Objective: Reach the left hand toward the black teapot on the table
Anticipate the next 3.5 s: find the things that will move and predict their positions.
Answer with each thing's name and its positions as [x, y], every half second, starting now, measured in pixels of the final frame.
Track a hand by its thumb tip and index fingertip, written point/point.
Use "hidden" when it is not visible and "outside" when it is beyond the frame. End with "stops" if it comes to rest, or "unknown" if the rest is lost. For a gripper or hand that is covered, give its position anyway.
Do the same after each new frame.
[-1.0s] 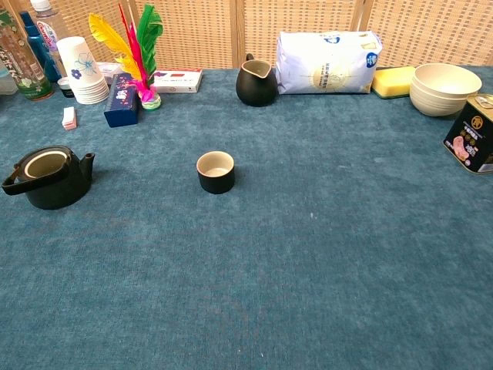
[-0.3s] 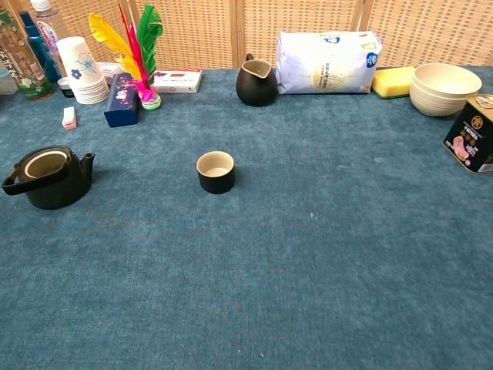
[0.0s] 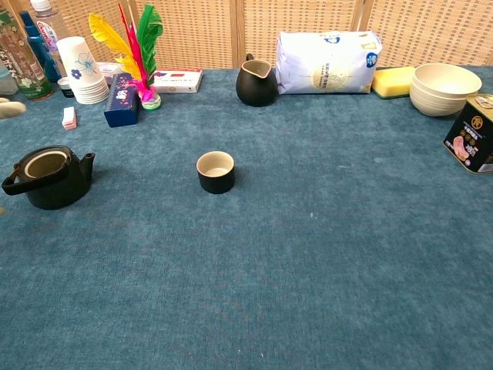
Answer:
black teapot: [53, 177] [53, 177] [56, 172] [56, 164] [55, 162] [53, 160] [49, 141] [54, 126]
left robot hand: [2, 210]/[24, 108] [48, 194]/[59, 99] [47, 172]/[46, 76] [40, 143]/[41, 94] [25, 128]/[28, 121] [20, 125]/[24, 125] [21, 98]/[27, 99] [22, 75]/[28, 76]

